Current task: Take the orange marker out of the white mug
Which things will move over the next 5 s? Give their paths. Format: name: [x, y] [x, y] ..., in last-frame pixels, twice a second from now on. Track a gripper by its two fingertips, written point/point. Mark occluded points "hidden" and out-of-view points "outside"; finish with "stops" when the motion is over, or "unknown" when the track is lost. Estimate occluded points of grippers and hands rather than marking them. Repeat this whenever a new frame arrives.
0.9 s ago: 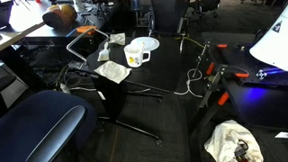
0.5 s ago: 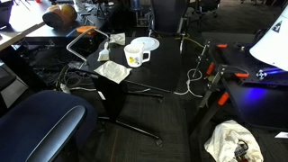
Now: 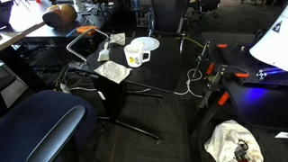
gripper: outside outside outside outside outside [162, 2]/[159, 9] [151, 20]/[148, 27] [148, 30]/[144, 38] [147, 37]/[143, 46] [148, 40]/[143, 49] [148, 42]/[143, 51]

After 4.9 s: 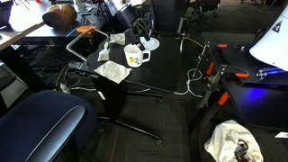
orange marker: [140, 54] [141, 54] [141, 53] [141, 49] [140, 28] [150, 13] [158, 23] [161, 33] [161, 37] [162, 41] [165, 49]
gripper: [148, 42]/[143, 50] [148, 46]/[145, 51] [146, 48]/[146, 49] [147, 42]/[147, 43] [146, 20]/[145, 22] [161, 3]/[159, 5] [166, 19]/[164, 20] [166, 34]/[163, 35] [161, 42]/[159, 43] [163, 45]/[161, 46] [169, 45]/[160, 47]

